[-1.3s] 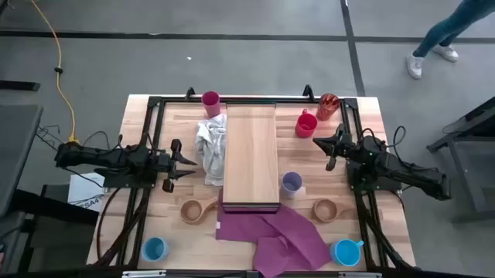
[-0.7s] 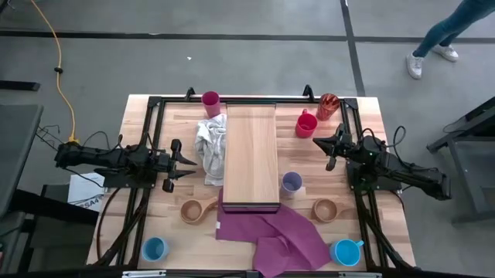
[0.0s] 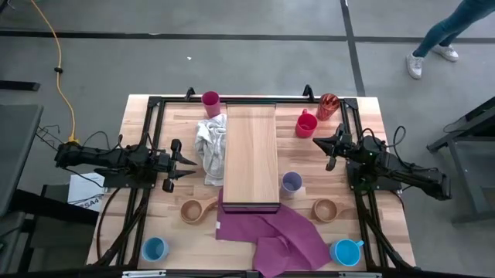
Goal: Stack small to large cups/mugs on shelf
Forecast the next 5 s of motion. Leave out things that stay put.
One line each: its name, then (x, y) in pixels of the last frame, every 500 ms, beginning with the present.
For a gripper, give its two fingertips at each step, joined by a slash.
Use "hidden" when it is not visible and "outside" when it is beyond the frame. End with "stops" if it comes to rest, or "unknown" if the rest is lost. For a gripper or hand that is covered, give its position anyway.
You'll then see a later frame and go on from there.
robot's right gripper: (312, 139)/(312, 139) (312, 139)/(312, 139) (312, 139)/(312, 139) (313, 139)/(313, 139) (335, 124)/(335, 124) (385, 119)/(385, 119) (347, 108)/(347, 108) (305, 94)/(305, 94) (279, 92)/(279, 92) (280, 110)/(280, 110) (290, 118)/(290, 118)

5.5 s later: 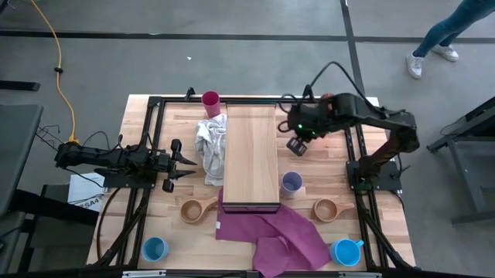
robot's right gripper: (298, 133)/(298, 133) (318, 148)/(318, 148) (333, 179)/(333, 179) (336, 191)/(337, 187) (327, 207)/(329, 203) (328, 203)/(331, 200) (330, 200)/(332, 196) (336, 206)/(336, 201) (326, 208)/(325, 202) (321, 202)/(320, 197) (323, 202)/(322, 198)

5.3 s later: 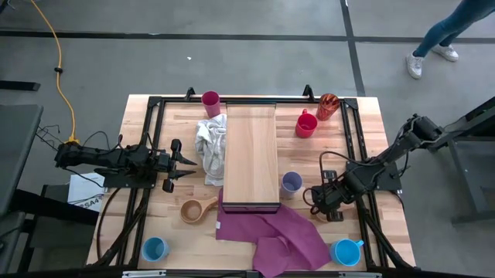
wooden cup with handle: (330, 209) (330, 209) (329, 210) (327, 210) (323, 212) (318, 213) (312, 208) (302, 183) (295, 161) (292, 164) (288, 163)
robot's right gripper: (323, 204)/(322, 199) (322, 203)/(322, 198) (322, 202)/(321, 198) (321, 200)/(321, 200) (319, 202)/(319, 202) (315, 202)/(315, 202) (310, 193)/(310, 193) (302, 167)/(302, 167) (300, 139)/(300, 139) (290, 150)/(290, 150) (287, 147)/(287, 147)

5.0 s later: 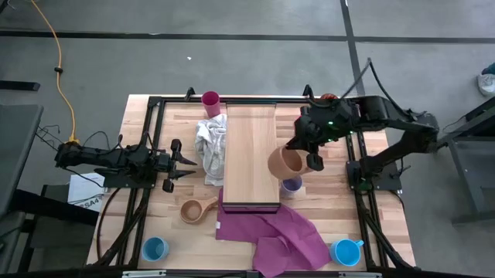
wooden cup with handle: (288, 163) (282, 166) (278, 181) (273, 185) (275, 185) (275, 186) (272, 188) stops
robot's right gripper: (287, 147)/(287, 147) (279, 151)/(279, 151) (274, 166)/(274, 166) (267, 170)/(267, 170) (268, 171)/(268, 171) (267, 172)/(267, 172) (265, 173)/(265, 173) stops

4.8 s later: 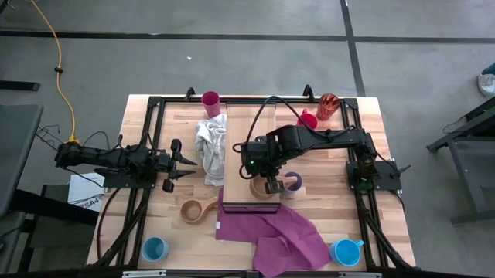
robot's left gripper: (197, 166)/(196, 172) (197, 166)/(196, 172) (197, 166)/(196, 172) (197, 166)/(196, 172) (197, 166)/(196, 172) (197, 166)/(196, 172) (197, 166)/(196, 172) (197, 166)/(196, 172) (197, 166)/(196, 172) (197, 164)/(196, 170) (157, 135)/(156, 143)
robot's right gripper: (261, 172)/(261, 172) (262, 173)/(262, 173) (262, 174)/(262, 174) (262, 176)/(262, 174) (262, 177)/(261, 174) (261, 175)/(261, 172) (262, 176)/(261, 172) (259, 177)/(258, 173) (238, 153)/(237, 148) (306, 89)/(304, 83) (324, 94)/(323, 88)

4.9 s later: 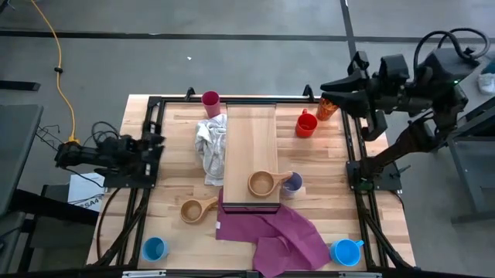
robot's left gripper: (163, 138)/(163, 145) (123, 121)/(123, 129) (171, 137)/(170, 146) (188, 153)/(184, 160) (187, 155)/(184, 162) (181, 168)/(178, 174) (184, 192)/(181, 197) (183, 186)/(182, 192) (183, 192)/(183, 198) (189, 198)/(189, 204) (190, 201)/(190, 206)
robot's right gripper: (324, 94)/(323, 88) (376, 78)/(374, 72) (375, 78)/(374, 74) (366, 92)/(367, 89) (366, 108)/(365, 105) (350, 125)/(349, 122) (352, 124)/(350, 121) (352, 124)/(350, 121) (351, 126)/(349, 123) stops

